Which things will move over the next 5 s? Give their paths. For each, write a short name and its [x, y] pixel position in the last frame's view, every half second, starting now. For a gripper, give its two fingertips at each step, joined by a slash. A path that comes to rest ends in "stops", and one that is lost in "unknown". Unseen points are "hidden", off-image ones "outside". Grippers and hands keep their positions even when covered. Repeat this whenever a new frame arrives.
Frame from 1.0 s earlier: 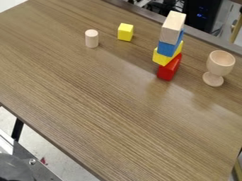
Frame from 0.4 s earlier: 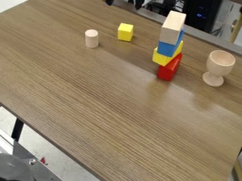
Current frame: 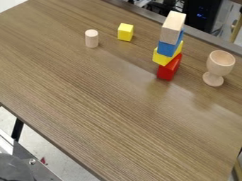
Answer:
plain wooden rectangular block: [173, 27] [173, 27] [173, 27] [173, 27] [173, 25] [174, 22] [174, 19] [166, 21] [151, 26] [146, 32] [144, 41]
black robot gripper: outside outside outside [157, 15]/[188, 20] [158, 15]/[187, 20] [161, 15]/[187, 20] [163, 16]/[187, 20] [156, 19]/[177, 23] [142, 25]/[161, 29] [137, 32]/[155, 36] [136, 40]/[154, 45]

